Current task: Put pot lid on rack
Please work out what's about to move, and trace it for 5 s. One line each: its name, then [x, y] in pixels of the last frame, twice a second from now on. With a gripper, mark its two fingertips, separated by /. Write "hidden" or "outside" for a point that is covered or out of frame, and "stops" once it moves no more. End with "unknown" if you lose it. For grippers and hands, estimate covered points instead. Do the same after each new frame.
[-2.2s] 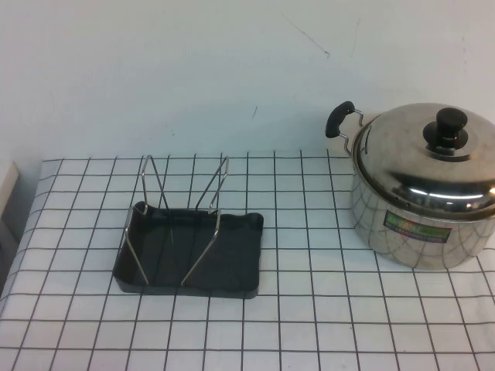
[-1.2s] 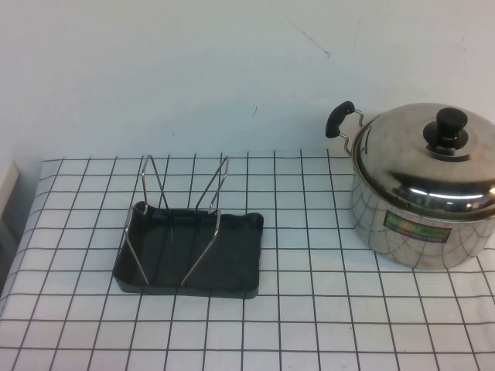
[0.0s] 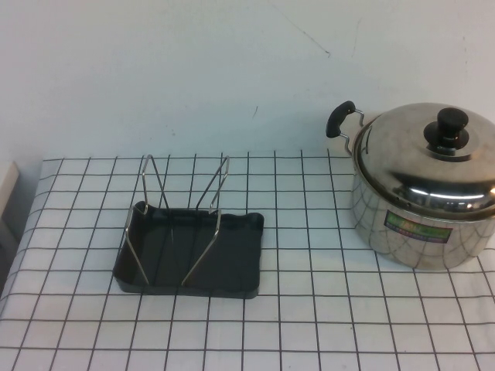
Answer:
steel pot lid with black knob: [435, 158] [435, 158] [435, 158] [435, 158] [435, 158] [437, 151] [422, 92] [247, 151] [164, 222] [131, 243] [104, 218]
robot's left gripper: outside outside outside outside outside outside outside [51, 247]/outside [63, 256]/outside [34, 254]/[14, 252] [27, 250]/[23, 249]
robot's right gripper: outside outside outside [441, 110]/[484, 94] [430, 127]/[478, 114] [439, 119]/[466, 111] [433, 57]/[462, 43] [263, 120]/[286, 82] [167, 204]/[189, 152] [156, 212]/[180, 165] [156, 198]/[193, 137]

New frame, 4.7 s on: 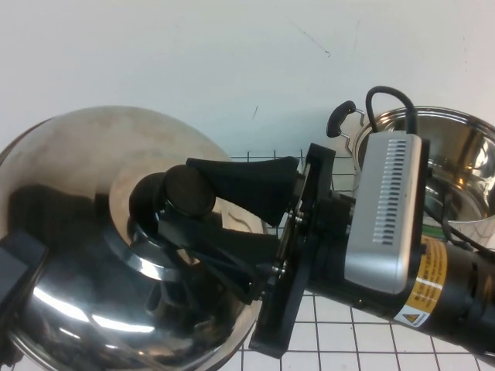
steel pot lid with black knob: [124, 243] [91, 201] [112, 150] [149, 146] [169, 163] [171, 185] [176, 192] [175, 195] stops
robot's left gripper: [33, 254]/[15, 253] [8, 213]/[6, 213] [116, 65]/[116, 64] [168, 44]/[168, 43] [205, 91]/[205, 90] [214, 113]/[215, 112] [223, 131]/[223, 130] [220, 159]/[234, 135] [208, 161]/[234, 139] [165, 84]/[187, 78] outside
robot's right gripper: [157, 213]/[181, 169] [172, 153]/[222, 84] [317, 134]/[319, 127] [470, 218]/[471, 218] [457, 263]/[457, 263] [463, 259]/[463, 259] [464, 259]/[464, 258] [464, 259]/[464, 258] [464, 259]/[464, 258] outside outside

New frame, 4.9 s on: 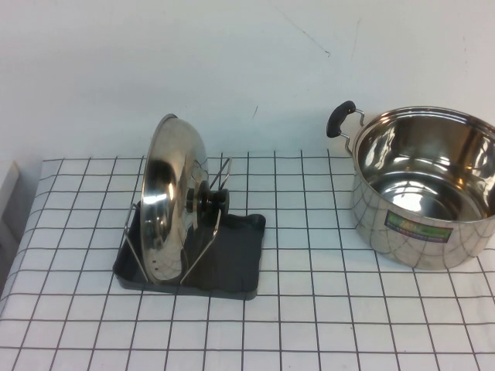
robot's left gripper: outside outside outside [39, 232]/[39, 232] [80, 286]/[81, 286] outside outside outside outside outside outside

